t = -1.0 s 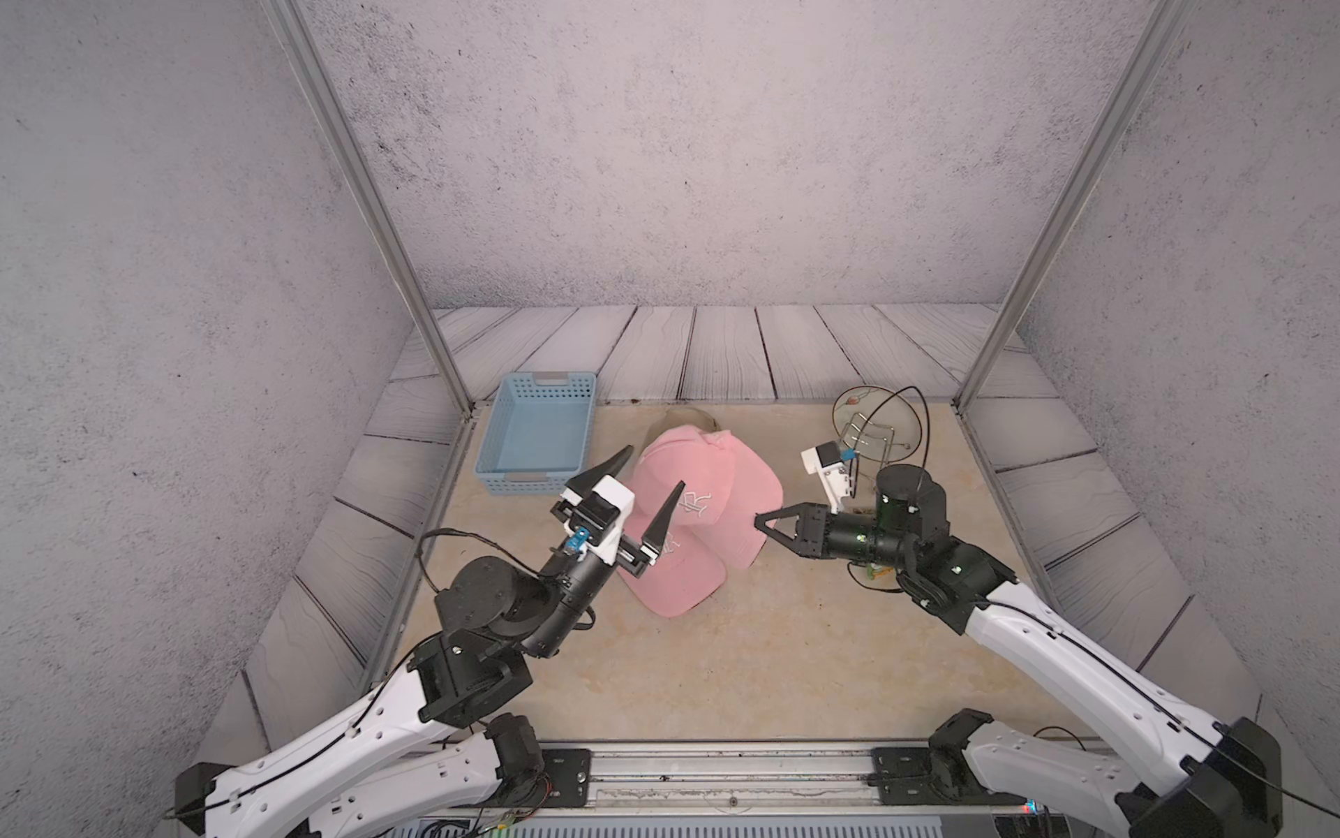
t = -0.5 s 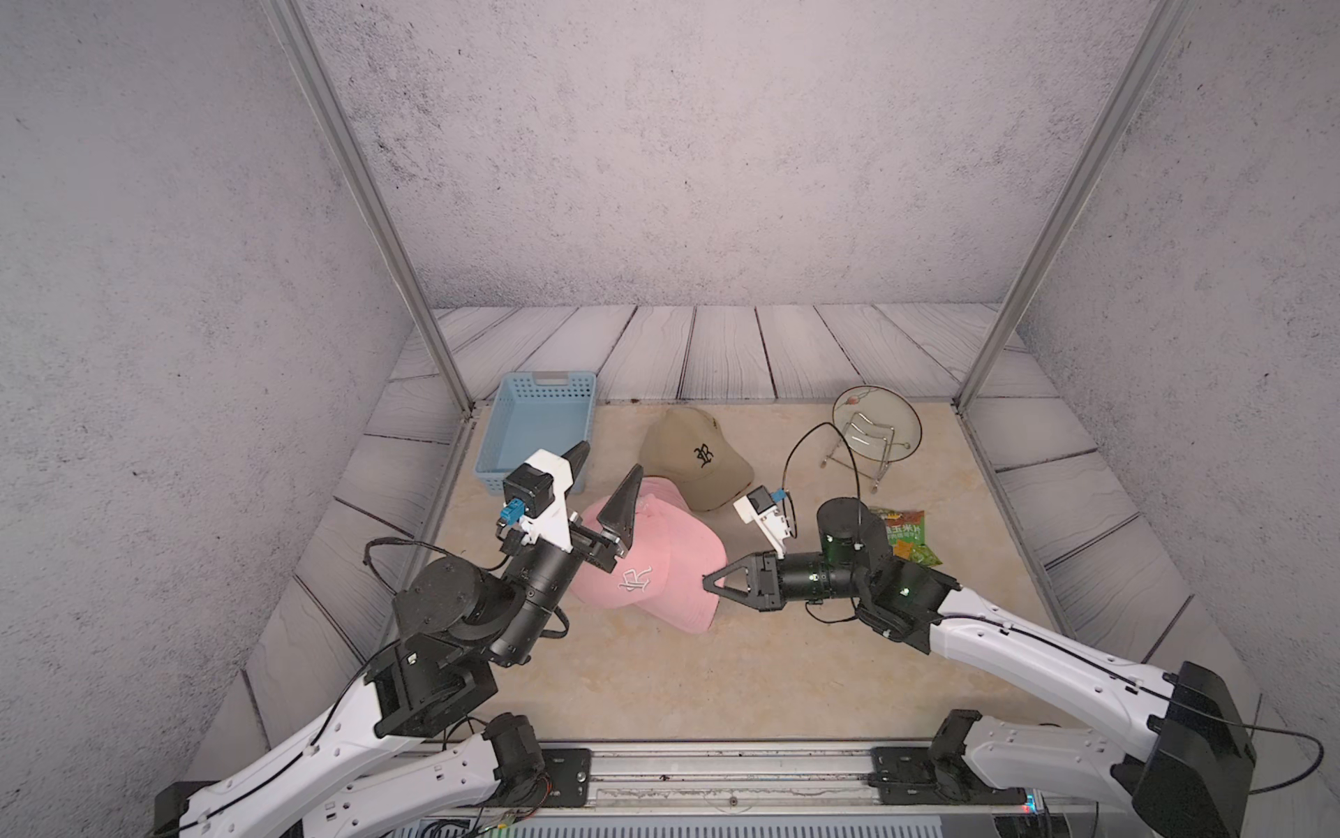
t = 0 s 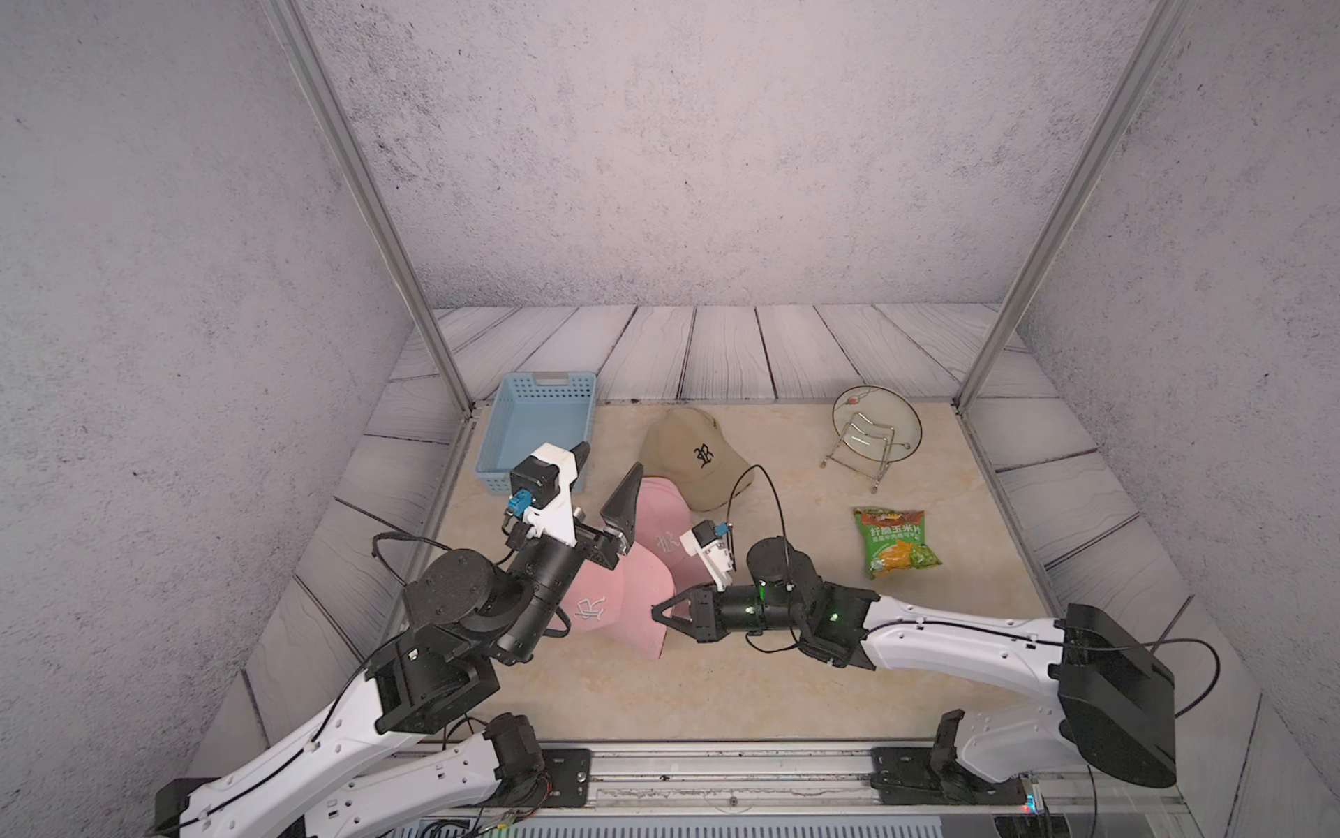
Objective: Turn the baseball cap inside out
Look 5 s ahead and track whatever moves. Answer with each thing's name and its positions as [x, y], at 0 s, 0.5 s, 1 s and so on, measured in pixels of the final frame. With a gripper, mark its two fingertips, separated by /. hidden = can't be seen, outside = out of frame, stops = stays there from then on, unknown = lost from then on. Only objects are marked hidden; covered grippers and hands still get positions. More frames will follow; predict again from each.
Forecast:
pink baseball cap: [603, 597] [593, 608] [593, 624] [613, 624] stops
robot's left gripper: [591, 447]/[642, 467] [600, 448]/[651, 467] [607, 447]/[659, 465] [599, 443]/[652, 458] [591, 444]/[642, 455] [583, 448]/[633, 457] [576, 447]/[626, 456] [506, 462]/[559, 454] [461, 534]/[510, 518] [483, 531]/[535, 520] [511, 521]/[559, 517]
robot's right gripper: [652, 616]/[654, 615] [638, 633]/[640, 633] [622, 649]/[640, 652] [654, 645]/[693, 638] [680, 600]/[702, 593] [691, 598]/[714, 595] [706, 564]/[719, 565] [753, 508]/[790, 508] [905, 510]/[950, 522] [917, 526]/[967, 542] [889, 527]/[941, 537]

